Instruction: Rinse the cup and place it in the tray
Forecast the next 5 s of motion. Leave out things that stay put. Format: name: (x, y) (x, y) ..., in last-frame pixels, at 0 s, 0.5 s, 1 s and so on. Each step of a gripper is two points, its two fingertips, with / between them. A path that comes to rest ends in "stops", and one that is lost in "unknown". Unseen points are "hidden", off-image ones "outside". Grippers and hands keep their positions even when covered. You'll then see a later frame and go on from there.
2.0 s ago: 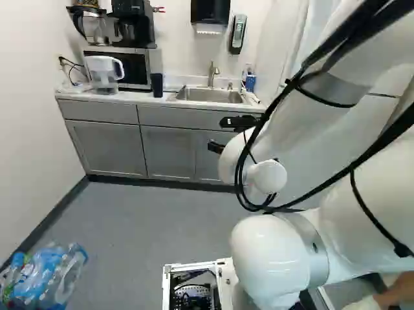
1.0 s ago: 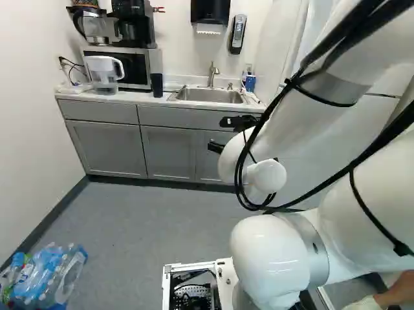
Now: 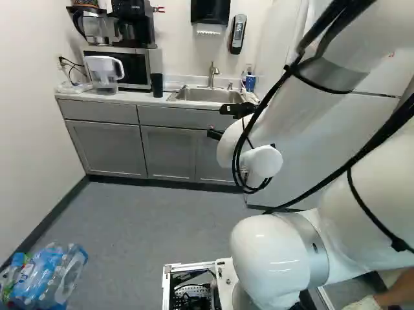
black two-finger gripper: (210, 129)/(241, 131) (211, 120)/(242, 122) (211, 111)/(242, 113) (210, 103)/(242, 105) (210, 95)/(242, 97) (210, 87)/(242, 89) (210, 79)/(242, 81) (209, 73)/(242, 75) (209, 68)/(242, 70) (209, 64)/(242, 66) (208, 61)/(242, 63)

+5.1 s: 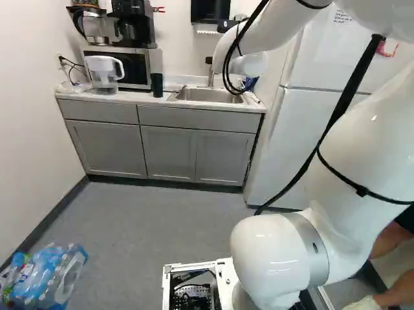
dark blue plastic cup: (157, 85) (157, 85) (155, 86) (151, 88) (145, 90) (151, 93) (157, 95) (153, 99) stops

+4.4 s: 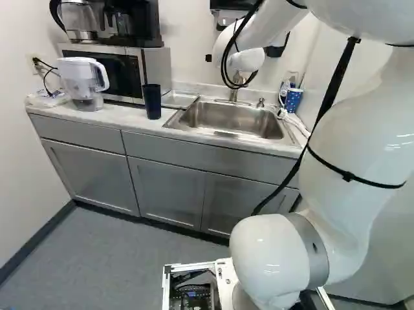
black two-finger gripper: (208, 58)/(241, 60) (210, 62)/(241, 64) (211, 66)/(240, 68) (212, 68)/(239, 70) (212, 67)/(240, 69) (213, 66)/(241, 68) (215, 66)/(244, 68) (218, 68)/(248, 71) (223, 73)/(254, 75) (228, 84)/(260, 86) (230, 95)/(262, 99)

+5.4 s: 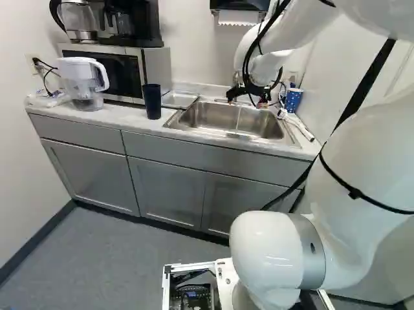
black two-finger gripper: (230, 102)/(262, 106) (220, 102)/(252, 106) (210, 102)/(242, 106) (199, 102)/(230, 105) (189, 102)/(219, 104) (179, 102)/(210, 103) (168, 102)/(199, 102) (157, 103)/(188, 101) (147, 101)/(177, 100) (139, 101)/(170, 99) (137, 100)/(167, 99)

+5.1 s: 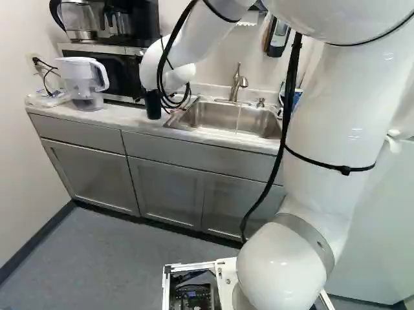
dark blue plastic cup: (152, 101) (152, 101) (152, 101) (152, 101) (152, 101) (152, 101) (153, 101) (160, 95) (170, 88) (180, 83) (191, 83)
black two-finger gripper: (136, 100)/(167, 99) (135, 99)/(166, 98) (133, 98)/(165, 97) (134, 98)/(166, 98) (136, 99)/(166, 99) (138, 100)/(166, 100) (143, 101)/(162, 101) (150, 95)/(169, 96) (160, 88)/(179, 89) (171, 83)/(190, 83) (181, 83)/(200, 84)

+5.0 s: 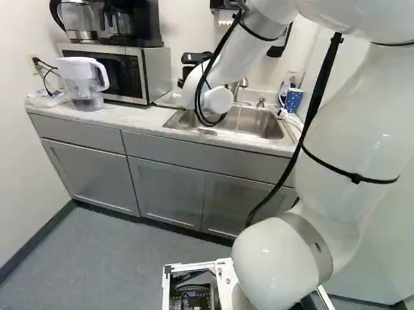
dark blue plastic cup: (191, 83) (201, 83) (211, 86) (219, 94) (226, 99) hidden hidden hidden hidden hidden hidden
black two-finger gripper: (181, 83)/(200, 84) (191, 83)/(210, 84) (201, 85)/(220, 87) (210, 92)/(228, 94) (218, 100)/(237, 102) (226, 106)/(245, 108) (232, 108)/(250, 110) stops

